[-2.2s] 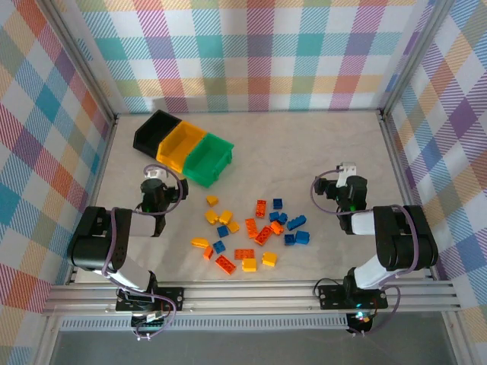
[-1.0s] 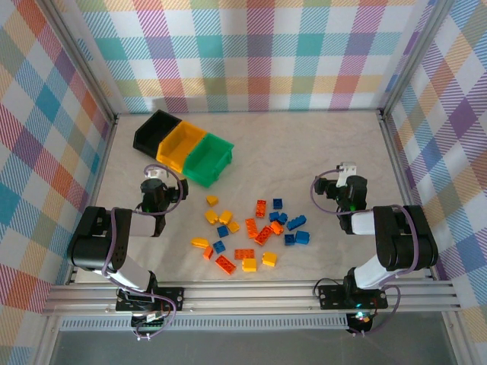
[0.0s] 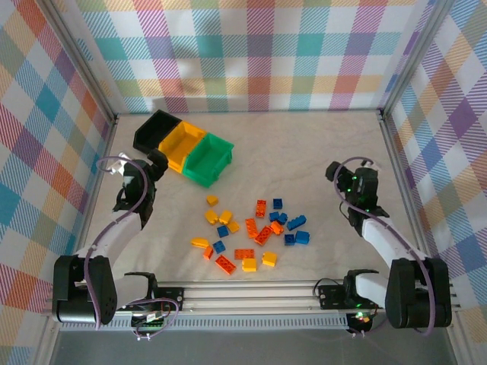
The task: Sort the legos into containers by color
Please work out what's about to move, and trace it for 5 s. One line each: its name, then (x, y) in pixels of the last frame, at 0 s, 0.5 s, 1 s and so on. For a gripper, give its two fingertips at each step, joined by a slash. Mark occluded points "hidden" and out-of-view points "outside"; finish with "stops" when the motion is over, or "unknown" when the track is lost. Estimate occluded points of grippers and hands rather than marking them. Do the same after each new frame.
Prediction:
joined black, yellow and green bins: (183, 148) (183, 148) (183, 148) (188, 150) (208, 153) (238, 158) (246, 176) stops
robot's left gripper: (138, 173)/(155, 154) (150, 178)/(164, 159) (153, 184)/(165, 163) (153, 184)/(166, 163) (155, 182)/(167, 161) (164, 181)/(178, 160) (166, 182)/(180, 163) (169, 181)/(186, 162) (177, 184)/(194, 167) (178, 190)/(195, 172) (178, 191)/(195, 173)
robot's right gripper: (334, 166)/(355, 180) (249, 165)/(269, 172) (221, 156)/(237, 165) (223, 161)/(231, 165) (249, 157)/(251, 158) (286, 154)/(289, 155) (290, 170)/(293, 171) (289, 164)/(303, 167) (298, 210)/(315, 214) (291, 220)/(308, 224) (295, 233)/(313, 237)

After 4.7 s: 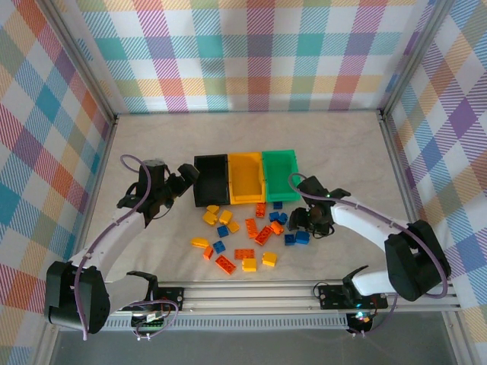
blue block: (302, 237) (304, 238) hidden (276, 169) stops
small blue brick: (289, 240) (279, 249) stops
yellow square brick: (210, 218) (210, 218) (210, 218) (210, 218) (210, 218) hidden hidden hidden hidden hidden (210, 183)
robot's left gripper: (178, 191)/(195, 173) (178, 191)/(195, 173) (182, 192)/(199, 176) (174, 210)/(193, 194) (184, 236)/(208, 230) (189, 226)/(213, 225) (199, 216)/(218, 217) (200, 211)/(212, 211) (198, 175)/(209, 171) (200, 173)/(218, 166) (200, 179)/(224, 170)
robot's right gripper: (294, 227)/(312, 230) (297, 238)/(312, 241) (289, 208)/(300, 209) (270, 168)/(286, 171) (273, 168)/(290, 171) (275, 177)/(291, 180) (278, 173)/(295, 177) (280, 174)/(296, 177) (283, 179)/(299, 183) (278, 202)/(293, 204) (272, 232)/(283, 229)

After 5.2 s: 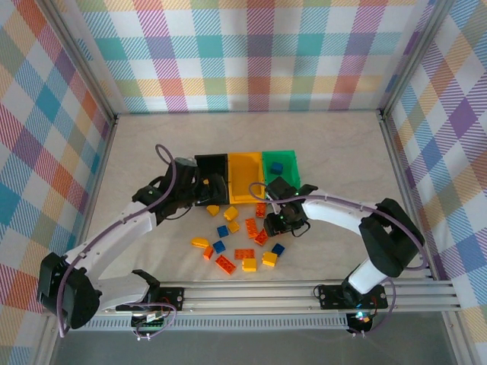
small orange brick: (277, 228) (280, 228) hidden hidden (244, 176) hidden hidden hidden hidden (249, 169) (249, 169)
long curved yellow brick: (199, 243) (199, 243) (199, 243) (199, 243) (199, 243) hidden hidden hidden hidden hidden (174, 263)
robot's left gripper: (195, 193)/(219, 184) (191, 200)/(215, 190) (191, 201)/(215, 191) (191, 202)/(215, 192) (191, 210)/(215, 201) (187, 232)/(214, 228) (190, 240)/(216, 239) (190, 243)/(210, 243) (191, 243)/(206, 242) (196, 210)/(208, 208) (199, 185)/(221, 181)
robot's right gripper: (271, 231)/(283, 228) (275, 227)/(286, 223) (275, 227)/(285, 225) (279, 221)/(287, 219) (241, 178)/(249, 177) (238, 172)/(254, 169) (243, 176)/(260, 174) (244, 177)/(261, 174) (246, 179)/(263, 176) (250, 179)/(267, 176) (259, 186)/(277, 185)

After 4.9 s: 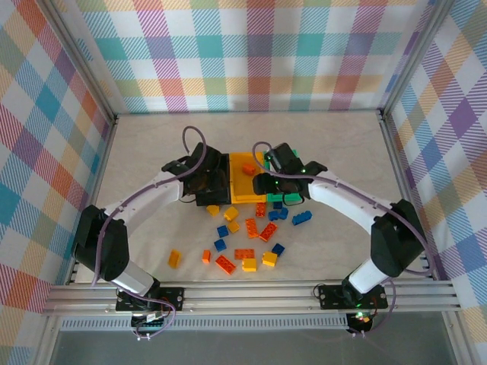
long curved yellow brick: (174, 259) (172, 280) (172, 280) (172, 280) (172, 280) (171, 280) (172, 275) (193, 241) (209, 197) (214, 190) (212, 191)
robot's left gripper: (202, 184)/(219, 181) (173, 224)/(200, 214) (166, 224)/(190, 210) (141, 182)/(162, 160) (144, 180)/(161, 157) (146, 184)/(164, 161) (147, 184)/(164, 162) (149, 188)/(166, 165) (161, 203)/(178, 182) (184, 234)/(206, 223) (194, 253)/(211, 251)
robot's right gripper: (258, 185)/(275, 183) (260, 189)/(277, 187) (234, 218)/(247, 211) (189, 264)/(197, 249) (174, 282)/(179, 265) (173, 288)/(176, 270) (172, 280)/(174, 272) (195, 243)/(199, 236) (211, 176)/(218, 172) (207, 179)/(222, 174) (223, 184)/(240, 179)

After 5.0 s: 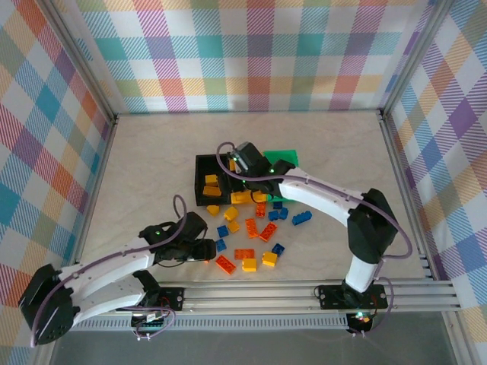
small orange brick: (206, 256) hidden hidden hidden (240, 181) stops
long blue brick: (302, 217) (302, 217) (302, 217) (302, 217) (301, 218) (297, 219) (301, 220) (293, 204) (285, 188) (280, 179) (280, 179)
robot's left gripper: (194, 252)/(211, 251) (203, 251)/(210, 252) (228, 201)/(231, 201) (243, 165)/(255, 164) (227, 173)/(253, 170) (212, 205)/(237, 201) (210, 207)/(235, 202) (202, 211)/(228, 208) (202, 219)/(227, 218) (213, 243)/(231, 247) (211, 245)/(221, 247)
robot's right gripper: (223, 183)/(240, 179) (241, 189)/(258, 186) (267, 193)/(285, 192) (283, 204)/(303, 205) (296, 212)/(316, 218) (294, 210)/(312, 216) (300, 217)/(308, 219) (284, 169)/(293, 170) (276, 159)/(294, 162) (280, 172)/(299, 175) (281, 172)/(299, 174)

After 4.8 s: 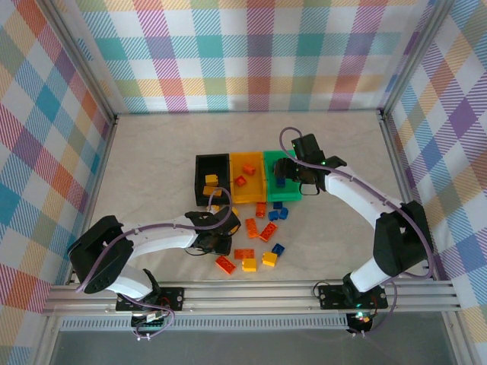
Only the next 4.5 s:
long orange brick: (268, 232) (268, 232) (268, 232) (268, 232) (268, 232) (268, 232) (268, 232) (272, 234) (262, 204) (252, 180)
robot's left gripper: (211, 245)/(224, 247) (213, 241)/(221, 243) (261, 191)/(269, 192) (281, 162)/(291, 163) (268, 167)/(294, 169) (215, 205)/(242, 205) (198, 215)/(224, 213) (197, 216)/(223, 215) (193, 219)/(220, 218) (193, 228)/(220, 228)
robot's right gripper: (280, 170)/(299, 172) (281, 172)/(300, 175) (295, 187)/(313, 191) (300, 195)/(319, 199) (280, 222)/(297, 222) (267, 229)/(284, 231) (264, 223)/(280, 229) (269, 228)/(278, 231) (259, 197)/(267, 197) (242, 166)/(255, 165)

